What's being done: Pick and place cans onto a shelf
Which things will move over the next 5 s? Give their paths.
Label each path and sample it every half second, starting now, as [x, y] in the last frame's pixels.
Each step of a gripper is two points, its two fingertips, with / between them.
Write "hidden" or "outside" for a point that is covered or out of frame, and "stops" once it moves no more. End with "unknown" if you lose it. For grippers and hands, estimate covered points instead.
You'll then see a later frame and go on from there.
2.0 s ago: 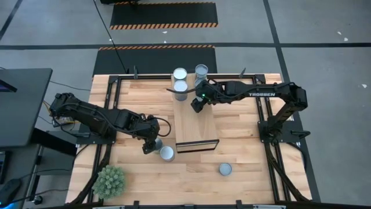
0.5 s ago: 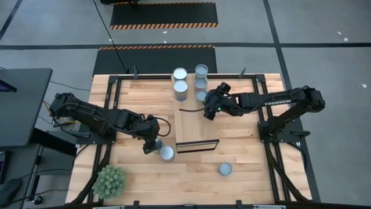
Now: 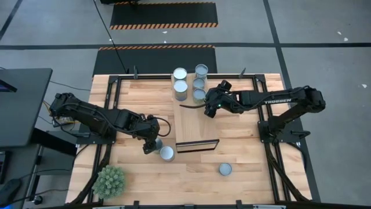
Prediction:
robot's right gripper: [205, 100]/[212, 89] [203, 106]/[208, 94] [200, 106]/[203, 94] [198, 96]/[200, 84] [197, 95]/[199, 84] [198, 94]/[198, 83] [201, 95]/[202, 84] [202, 93]/[204, 82] [207, 82]/[210, 71] [210, 69]/[216, 65] [207, 65]/[212, 68]

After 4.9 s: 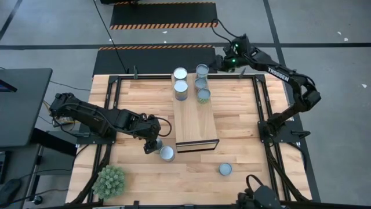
robot's left gripper: [153, 130]/[157, 142] [153, 130]/[157, 142] [153, 130]/[157, 142] [153, 132]/[157, 143] [153, 132]/[157, 144] [153, 132]/[157, 144] [153, 132]/[157, 144] [153, 132]/[157, 143] [161, 128]/[167, 139] stops
robot's right gripper: [208, 67]/[213, 69] [205, 65]/[209, 69] [203, 64]/[207, 68] [201, 66]/[206, 69] [213, 81]/[218, 74] [211, 98]/[210, 86] [206, 97]/[205, 86] [214, 102]/[214, 91] [226, 123]/[227, 111] [234, 144]/[234, 131] [233, 158]/[233, 145]

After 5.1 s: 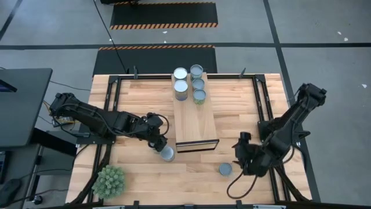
short silver can: [225, 170] [225, 170] [225, 170] [225, 170] [225, 169] [224, 168] [222, 165] [228, 142] [223, 120] [208, 111] [202, 111]
robot's right gripper: [233, 161]/[233, 147] [231, 181]/[229, 164] [230, 180]/[225, 163] [227, 178]/[222, 162] [228, 176]/[222, 161] [228, 173]/[223, 161] [223, 174]/[218, 163] [233, 147]/[231, 136] [226, 123]/[228, 112] [207, 117]/[208, 107] [200, 117]/[202, 105]

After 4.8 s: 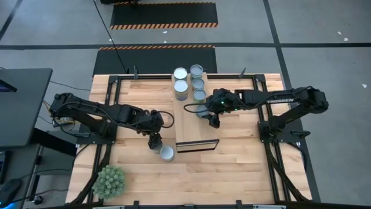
robot's left gripper: [157, 127]/[162, 138] [156, 130]/[161, 141] [155, 133]/[159, 144] [151, 133]/[156, 144] [147, 128]/[153, 139] [149, 129]/[150, 141] [152, 129]/[153, 140] [149, 133]/[149, 144] [155, 133]/[154, 145] [157, 130]/[157, 139] [156, 135]/[156, 139]
robot's right gripper: [202, 117]/[204, 106] [201, 114]/[204, 101] [205, 113]/[208, 100] [213, 105]/[215, 92] [208, 84]/[214, 73] [207, 84]/[214, 73] [217, 83]/[225, 73] [221, 91]/[228, 81] [221, 101]/[230, 92] [218, 100]/[227, 91] [217, 100]/[226, 91]

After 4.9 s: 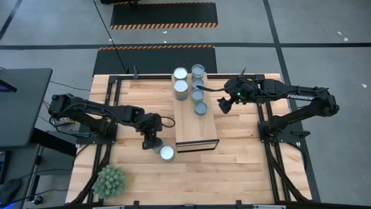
tall olive-label can: [157, 146] [157, 145] [158, 142] [160, 132] [159, 127] [159, 126] [159, 126] [159, 126] [159, 126] [159, 126] [163, 119]
robot's left gripper: [156, 134]/[156, 139] [156, 138]/[156, 139] [157, 133]/[157, 133] [158, 124]/[158, 124] [158, 117]/[158, 117] [158, 113]/[159, 118] [161, 111]/[163, 125] [162, 116]/[162, 129] [159, 118]/[159, 131] stops

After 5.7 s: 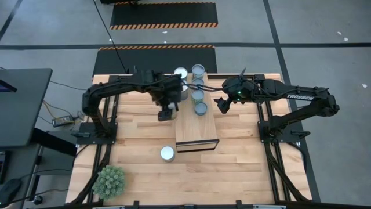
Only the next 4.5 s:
tall olive-label can: [170, 110] [176, 108] [182, 105] stops
robot's left gripper: [169, 103]/[170, 115] [178, 98]/[179, 110] [181, 96]/[183, 108] [184, 97]/[186, 110] [184, 95]/[186, 108] [184, 90]/[186, 105] [178, 112]/[175, 126] [175, 131]/[172, 145] [169, 134]/[170, 148] [161, 149]/[161, 161]
robot's right gripper: [214, 100]/[222, 90] [214, 100]/[222, 90] [214, 100]/[222, 90] [214, 100]/[221, 90] [214, 100]/[221, 90] [214, 100]/[221, 90] [214, 100]/[221, 90] [217, 105]/[224, 95] [222, 120]/[225, 107] [228, 126]/[231, 112]

